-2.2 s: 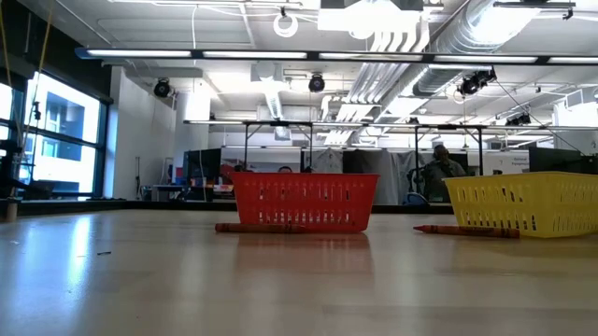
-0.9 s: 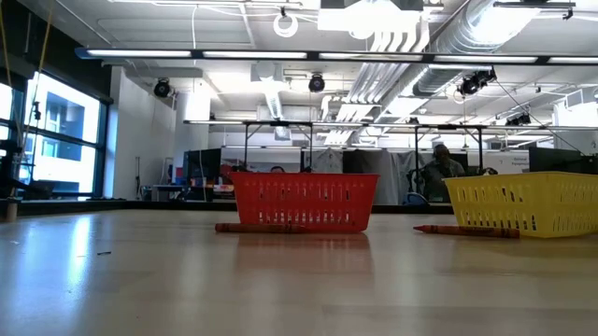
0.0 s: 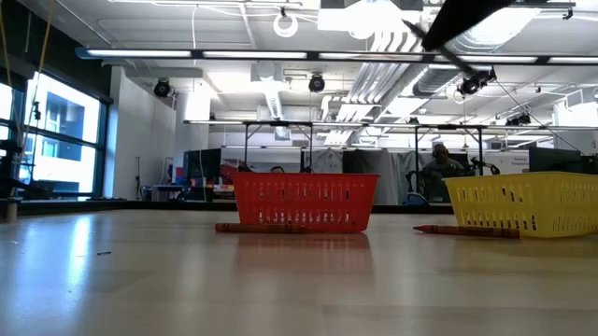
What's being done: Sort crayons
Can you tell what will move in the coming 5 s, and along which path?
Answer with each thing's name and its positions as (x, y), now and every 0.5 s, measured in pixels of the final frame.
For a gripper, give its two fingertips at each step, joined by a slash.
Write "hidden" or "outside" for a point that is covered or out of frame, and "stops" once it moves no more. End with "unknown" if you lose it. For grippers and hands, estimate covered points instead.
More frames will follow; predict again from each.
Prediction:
dark pen: (440, 49) (357, 95) (301, 136) (291, 156) hidden hidden hidden hidden hidden hidden hidden
robot's right gripper: (433, 43)/(433, 43) (368, 107)/(368, 106) (289, 139)/(289, 139) (287, 155)/(288, 155) (312, 160)/(317, 159) (516, 81)/(505, 89) outside outside outside outside outside

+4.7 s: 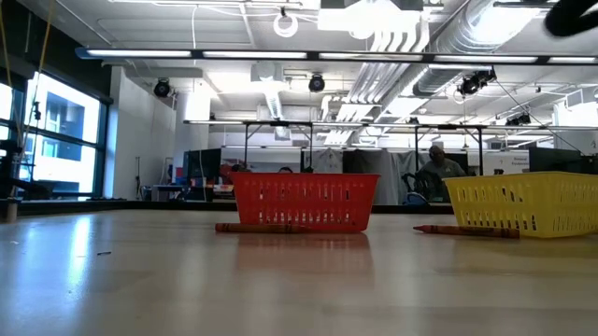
gray pen: hidden hidden hidden hidden hidden hidden hidden hidden hidden (505, 145) (416, 144)
robot's right gripper: outside outside outside outside outside outside outside outside outside (479, 142)/(479, 142) (324, 99)/(324, 99)

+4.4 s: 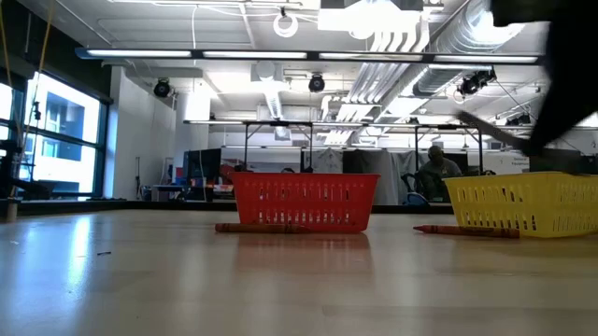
gray pen: (523, 145) (434, 144) (345, 144) (308, 143) hidden hidden hidden hidden hidden hidden hidden
robot's right gripper: (539, 156)/(539, 156) (335, 101)/(335, 101) (313, 141)/(314, 141) (309, 148)/(309, 148) (305, 151)/(311, 152) (300, 128)/(307, 135) outside outside outside outside outside

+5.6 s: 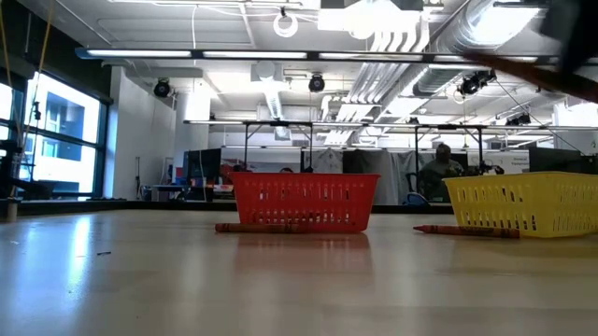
robot's right gripper: (572, 103)/(571, 103) outside outside outside outside outside outside outside outside outside outside

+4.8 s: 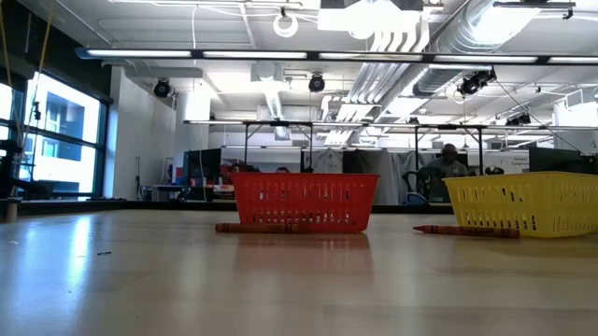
red crayon: (468, 231) (468, 231) (468, 231) (468, 231) (468, 231) (468, 231) (468, 231) (468, 231) (468, 231) (465, 223) (449, 156)
robot's right gripper: outside outside (506, 70)/(504, 79) (469, 179)/(471, 176) (443, 185)/(446, 183) (457, 231)/(456, 224) (446, 230)/(446, 223) (448, 234)/(447, 228) (447, 238)/(446, 236) (445, 232)/(445, 232) (426, 175)/(426, 175)

